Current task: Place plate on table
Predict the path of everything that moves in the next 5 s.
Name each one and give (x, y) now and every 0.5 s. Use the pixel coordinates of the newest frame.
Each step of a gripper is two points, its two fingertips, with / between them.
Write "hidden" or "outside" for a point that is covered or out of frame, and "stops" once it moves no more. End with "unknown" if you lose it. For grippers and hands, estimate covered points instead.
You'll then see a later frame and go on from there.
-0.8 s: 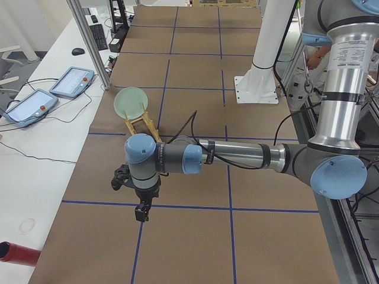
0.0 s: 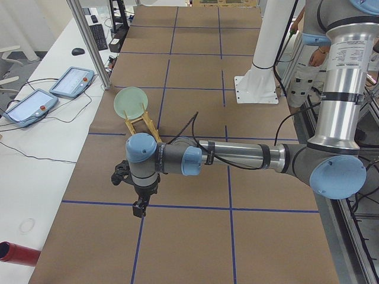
pale green plate: (131, 103) (131, 103) (131, 103) (131, 103) (131, 103) (131, 103) (132, 102) (133, 99) (137, 88) (146, 82) (170, 93)
black robot gripper: (137, 217)/(142, 217) (142, 204)/(146, 205) (134, 164)/(138, 165) (126, 120)/(129, 122) (124, 95)/(126, 98) (129, 92)/(130, 96) (130, 92)/(132, 95) (133, 89)/(134, 91) (136, 76)/(137, 79) (145, 71)/(146, 73) (167, 82)/(168, 85)

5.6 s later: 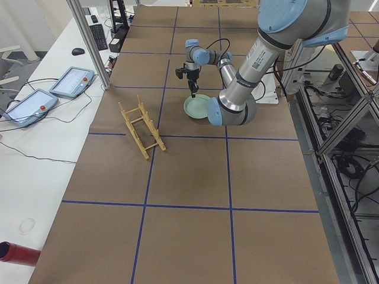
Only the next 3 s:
black robot gripper: (193, 96)/(194, 98) (174, 98)/(174, 100) (154, 100)/(155, 102) (135, 123)/(138, 124) (123, 188)/(131, 189) (133, 204)/(140, 205) (141, 215)/(146, 217)

